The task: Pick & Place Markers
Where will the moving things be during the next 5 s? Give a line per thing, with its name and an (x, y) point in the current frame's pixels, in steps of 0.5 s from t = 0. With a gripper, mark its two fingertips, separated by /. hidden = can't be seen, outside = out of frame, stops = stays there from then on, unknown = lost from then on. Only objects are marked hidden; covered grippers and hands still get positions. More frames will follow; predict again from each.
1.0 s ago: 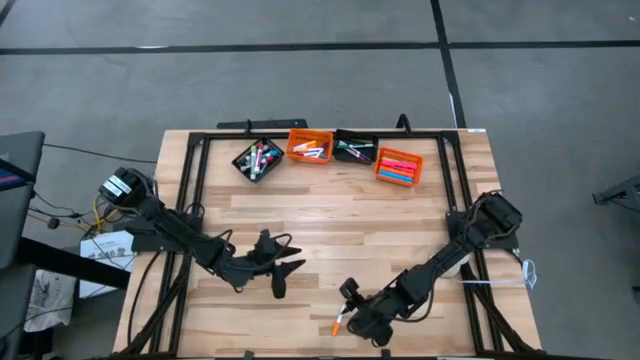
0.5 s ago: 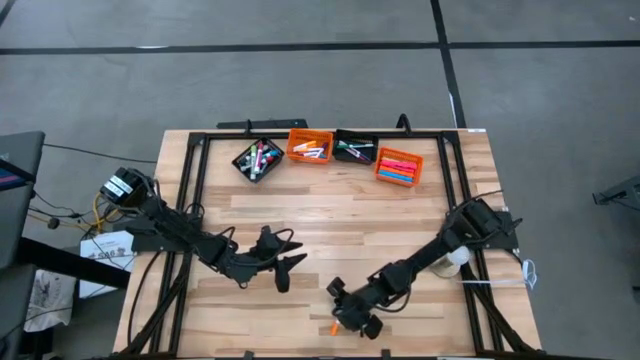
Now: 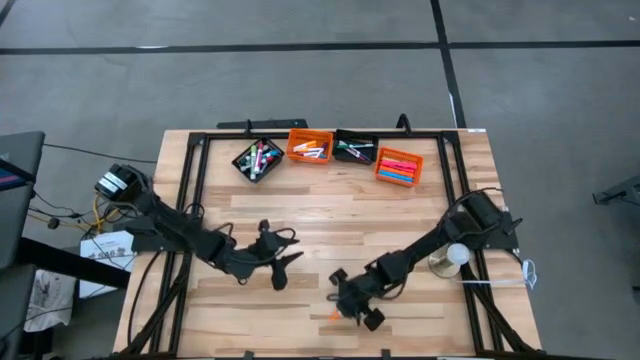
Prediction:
white marker with orange cap: (341, 311) (323, 222) (307, 148) (311, 138) (310, 144) stops
robot's left gripper: (300, 242)/(304, 253) (278, 215)/(281, 226) (279, 201)/(281, 212) (274, 185)/(276, 195) (275, 186)/(277, 196) (258, 170)/(261, 181) (241, 183)/(243, 193) (248, 192)/(250, 201) stops
robot's right gripper: (341, 311)/(340, 311) (326, 236)/(325, 235) (305, 153)/(305, 152) (311, 141)/(312, 139) (310, 148)/(312, 140) (316, 131)/(319, 120) (367, 161)/(368, 146) (405, 193)/(404, 180) (401, 209)/(400, 197) stops

